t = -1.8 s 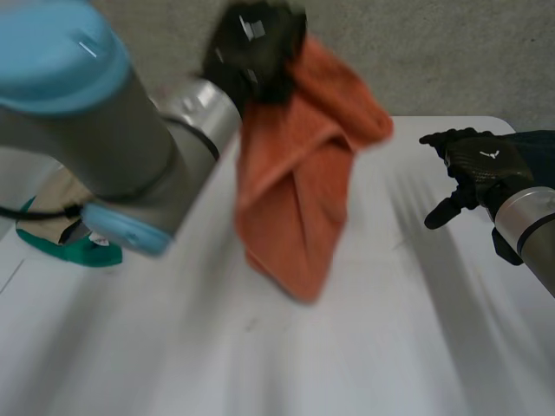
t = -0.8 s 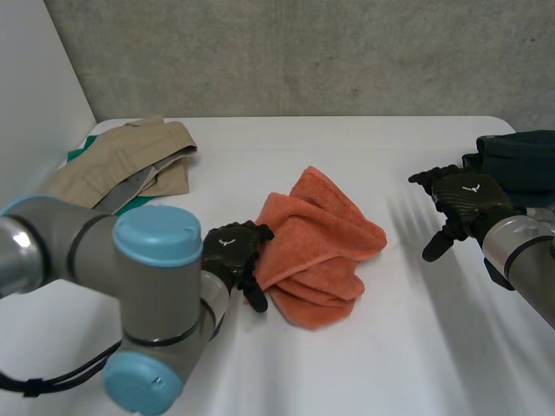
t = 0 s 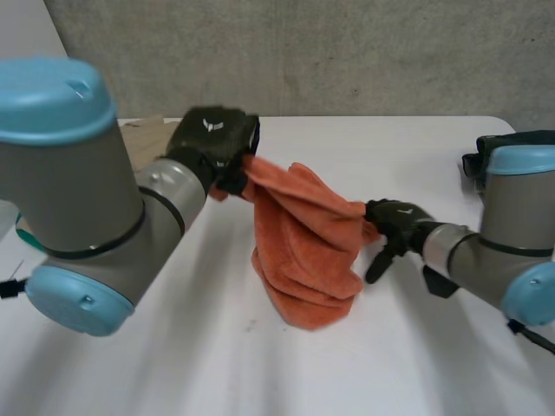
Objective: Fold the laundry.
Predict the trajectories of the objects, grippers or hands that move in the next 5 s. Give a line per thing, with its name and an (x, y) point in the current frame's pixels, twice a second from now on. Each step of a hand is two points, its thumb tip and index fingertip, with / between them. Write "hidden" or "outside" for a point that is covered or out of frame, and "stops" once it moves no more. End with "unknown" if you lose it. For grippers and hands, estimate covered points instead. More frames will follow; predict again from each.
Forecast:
orange towel: (304, 238) (289, 232) (275, 226) (279, 235) (275, 233) (264, 229) (317, 191) (290, 65) (299, 159) (318, 247) (321, 277)
left robot hand: (240, 189)/(251, 158) (218, 167)/(228, 138) (195, 145)/(205, 117) (183, 151)/(193, 123) (183, 142)/(193, 114) (181, 142)/(190, 116) (113, 146)/(121, 117) outside (152, 156)/(160, 130) (142, 250)/(161, 222) (146, 278)/(169, 238)
right robot hand: (369, 280)/(368, 217) (386, 251)/(371, 182) (404, 223)/(374, 147) (406, 254)/(362, 188) (405, 316)/(373, 256) (417, 278)/(395, 241) (552, 114)/(539, 97) outside (452, 161)/(440, 134) (510, 246)/(484, 217) (513, 265)/(482, 225)

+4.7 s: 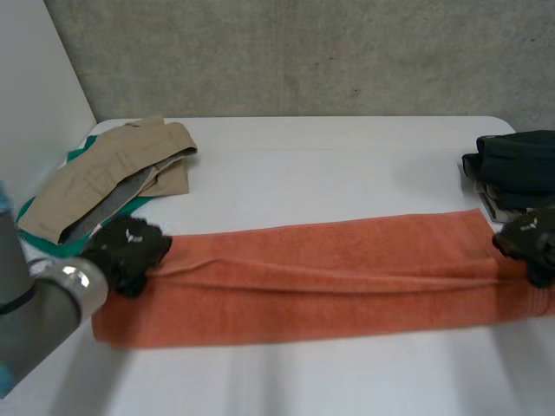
orange towel: (325, 282) (319, 274) (312, 266) (320, 266) (370, 271) (335, 276) (323, 277) (297, 284) stops
left robot hand: (139, 288)/(161, 258) (150, 271)/(174, 224) (162, 255)/(186, 191) (176, 252)/(198, 180) (172, 243)/(196, 158) (167, 248)/(189, 163) (179, 248)/(202, 161) (179, 241)/(202, 152) (245, 229)/(264, 133) (281, 298)/(284, 222) (248, 287)/(262, 207)
right robot hand: (533, 280)/(502, 250) (499, 255)/(468, 208) (466, 230)/(434, 167) (515, 253)/(496, 216) outside (217, 290)/(224, 253) (390, 303)/(371, 260) (340, 249)/(308, 208) (326, 267)/(297, 179) (357, 276)/(335, 197) (336, 296)/(309, 217)

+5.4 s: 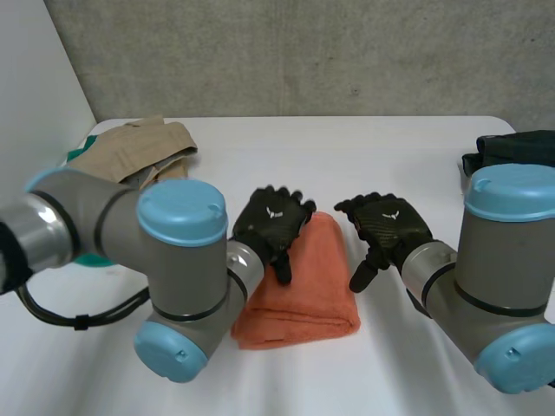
orange towel: (293, 282) (285, 282) (281, 283) (297, 261) (349, 240) (379, 237) (382, 240) (403, 224) (496, 155) (532, 140) (531, 149)
left robot hand: (285, 281)/(312, 206) (249, 265)/(269, 185) (275, 258)/(318, 175) (290, 240)/(347, 156) (278, 232)/(331, 147) (279, 237)/(331, 151) (284, 241)/(337, 155) (282, 244)/(336, 158) (283, 237)/(338, 149) (284, 230)/(340, 138) (167, 173)/(194, 89)
right robot hand: (354, 289)/(336, 208) (340, 292)/(316, 213) (318, 319)/(288, 240) (321, 274)/(295, 213) (371, 237)/(353, 193) (408, 259)/(385, 208) (422, 289)/(390, 224) (423, 266)/(403, 227) outside outside (398, 205)/(366, 124)

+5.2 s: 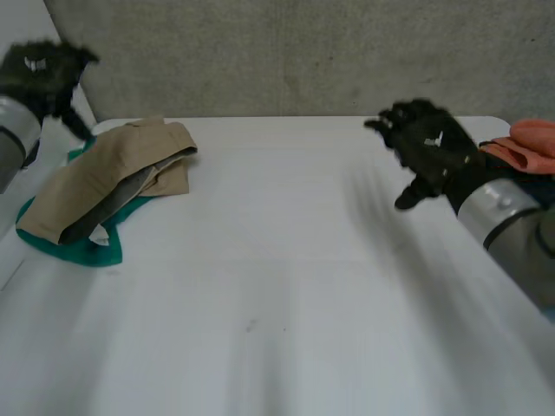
tan shorts: (114, 176) (121, 173) (230, 186) (269, 225) (254, 222) (288, 224) (322, 226) (332, 211) (307, 170) (282, 130) (298, 185)
left robot hand: (88, 138)/(96, 59) (97, 183)/(106, 156) (238, 132)/(254, 94) (249, 204)/(269, 121) (173, 242)/(191, 211) (185, 254)/(203, 211) (197, 266)/(215, 211) (205, 274)/(222, 211) outside outside outside
right robot hand: (398, 205)/(366, 124) (403, 273)/(365, 196) (433, 237)/(405, 153) (421, 250)/(404, 166) (336, 253)/(335, 215) (365, 255)/(355, 206) (395, 257)/(375, 196) (413, 258)/(388, 191) outside outside outside

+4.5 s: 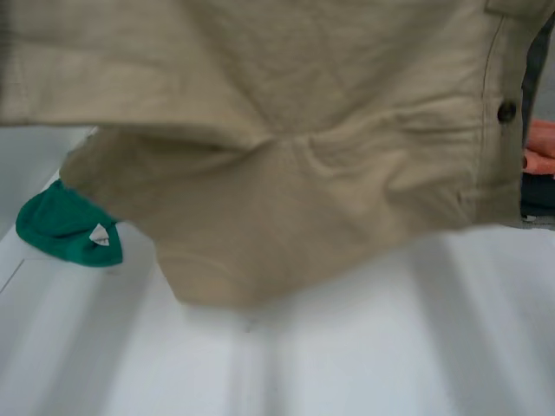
tan shorts: (282, 130) (298, 185) (313, 234) (327, 254) (340, 274) (347, 283) (330, 247) (325, 234) (321, 241) (315, 253) (315, 258)
left robot hand: outside outside (200, 117)/(209, 30) (209, 222)/(222, 151) (217, 327)/(236, 272) (223, 358)/(245, 316) (225, 201)/(243, 143) (237, 192)/(258, 117) (235, 200)/(258, 116) (224, 185)/(243, 92) (240, 221)/(253, 133)
right robot hand: outside outside (403, 130)/(383, 49) (446, 191)/(428, 135) (490, 251)/(472, 221) (505, 282)/(486, 268) (441, 208)/(422, 162) (436, 234)/(412, 177) (385, 271)/(360, 224) (288, 276)/(266, 239) (294, 276)/(268, 233)

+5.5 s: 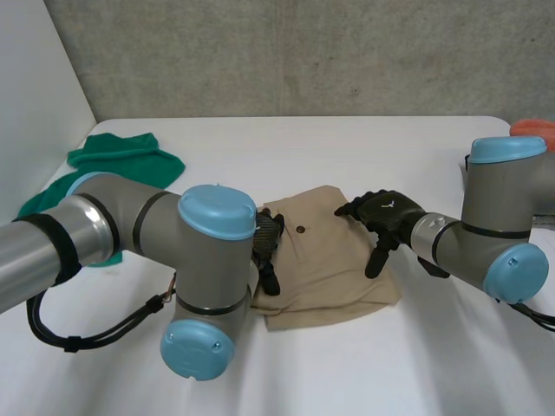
orange towel: (531, 149) (531, 149) (531, 149) (530, 151) (530, 157) (529, 163) (529, 165) stops
tan shorts: (319, 260) (311, 243) (304, 227) (336, 203) (430, 169) (523, 134) (522, 137) (521, 139) stops
left robot hand: (274, 292)/(280, 218) (292, 263)/(321, 183) (311, 235)/(361, 148) (321, 215)/(385, 123) (319, 209)/(382, 113) (317, 203)/(380, 103) (238, 203)/(283, 123) (160, 203)/(185, 143) (98, 204)/(108, 161) (100, 209)/(110, 170) (102, 213)/(112, 178)
right robot hand: (369, 275)/(336, 213) (361, 262)/(333, 206) (352, 249)/(330, 199) (347, 241)/(328, 195) outside outside outside outside (414, 251)/(377, 175) (415, 254)/(379, 178) (415, 257)/(380, 181)

